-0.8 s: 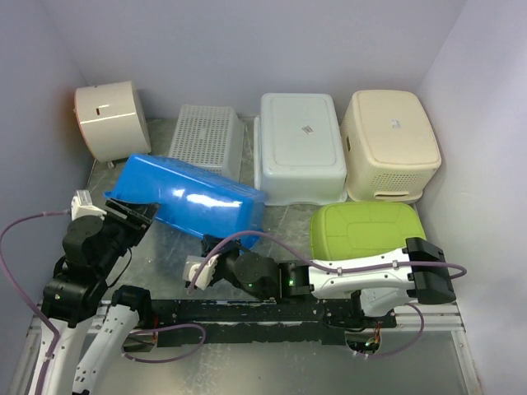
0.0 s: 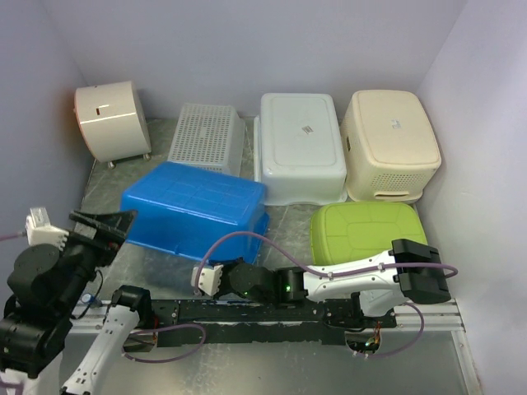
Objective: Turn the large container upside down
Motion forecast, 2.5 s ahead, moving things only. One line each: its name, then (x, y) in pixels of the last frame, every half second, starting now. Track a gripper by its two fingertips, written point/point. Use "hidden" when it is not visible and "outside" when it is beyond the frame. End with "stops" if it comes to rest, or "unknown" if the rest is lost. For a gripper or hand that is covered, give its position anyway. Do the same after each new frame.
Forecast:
large blue plastic tub: (196, 211) (196, 239) (196, 243) (146, 243) (137, 243) (137, 243)
robot's left gripper: (123, 228)/(134, 208) (142, 179)/(162, 161) (173, 170)/(195, 162) (166, 159)/(189, 151) (170, 165)/(194, 158) (178, 163)/(200, 159)
robot's right gripper: (207, 264)/(208, 261) (211, 273)/(227, 243) (266, 218)/(290, 212) (195, 237)/(209, 222) (277, 171)/(310, 171) (309, 173)/(343, 179)

